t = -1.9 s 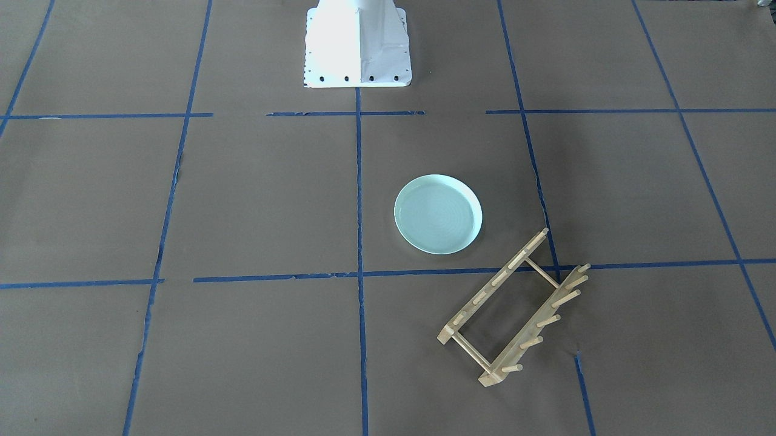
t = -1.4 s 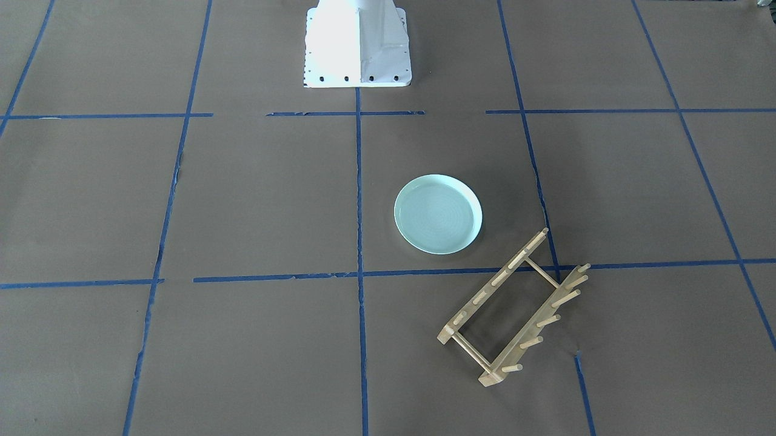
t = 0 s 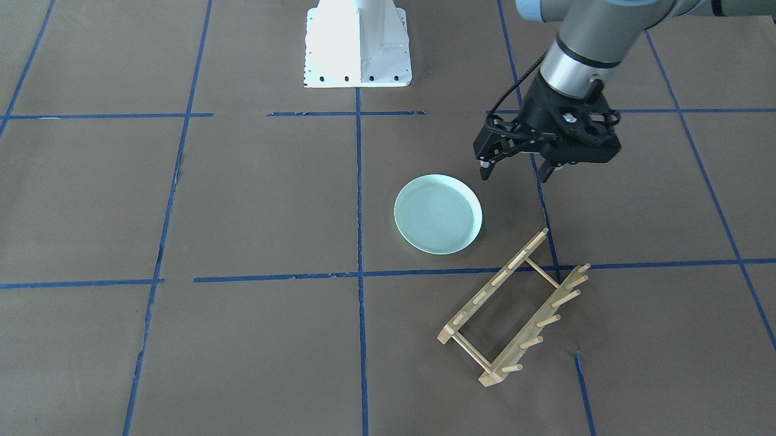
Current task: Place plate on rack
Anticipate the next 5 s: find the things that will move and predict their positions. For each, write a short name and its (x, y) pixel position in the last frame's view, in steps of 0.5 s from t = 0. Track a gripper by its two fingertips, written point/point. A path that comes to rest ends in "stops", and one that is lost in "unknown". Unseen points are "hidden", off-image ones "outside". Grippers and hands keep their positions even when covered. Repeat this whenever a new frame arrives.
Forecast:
light blue plate: (438, 214) (438, 214) (438, 214) (438, 214) (438, 214) (438, 214) (438, 214) (438, 214) (436, 208) (440, 197) (447, 185)
robot's left gripper: (541, 180)/(488, 177) (483, 179)/(433, 177) (449, 189)/(403, 192) (425, 199)/(383, 203) (418, 205)/(378, 209) (413, 207)/(382, 210) (410, 207)/(381, 210) (407, 207)/(382, 209) (396, 209)/(393, 209) (391, 201)/(389, 201) (402, 170)/(401, 170)

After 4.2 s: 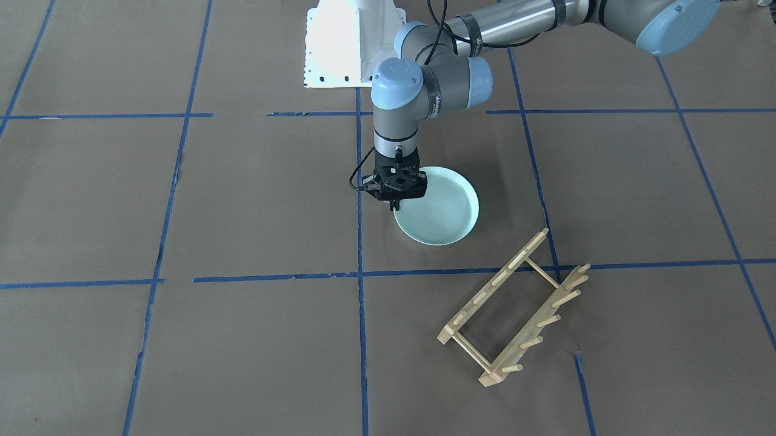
light blue plate: (435, 206) (442, 193) (450, 181) (474, 198) (503, 223) (533, 249) (541, 282) (540, 316) (531, 317) (523, 317) (517, 318)
robot's left gripper: (396, 209)/(393, 209) (391, 193)/(390, 193) (414, 164)/(413, 164) (467, 184)/(465, 184) (513, 212)/(512, 211) (547, 236)/(547, 235) (568, 278)/(569, 278) (552, 300)/(552, 299) (530, 304)/(530, 304) (522, 303)/(522, 302) (523, 309)/(523, 309)

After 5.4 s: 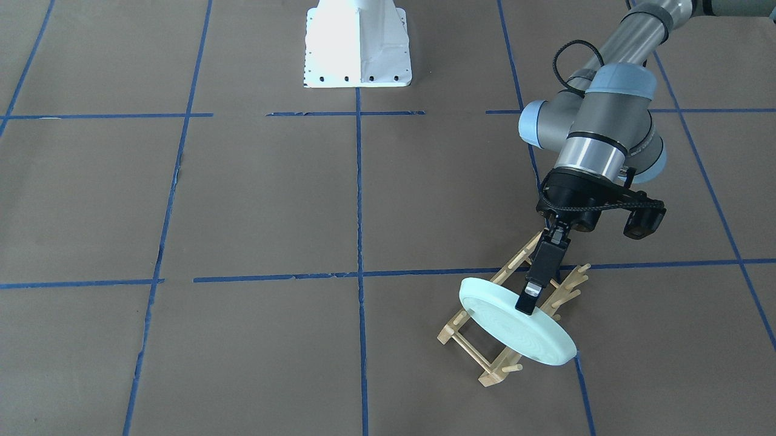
light blue plate: (518, 321) (510, 325) (501, 330) stops
robot's left gripper: (523, 314)/(523, 314) (524, 318)/(524, 318) (524, 317)/(523, 318) (527, 308)/(524, 310) (541, 306)/(514, 298) (573, 285)/(521, 275) (650, 270)/(589, 260) (736, 268)/(667, 259) outside/(738, 244) outside outside

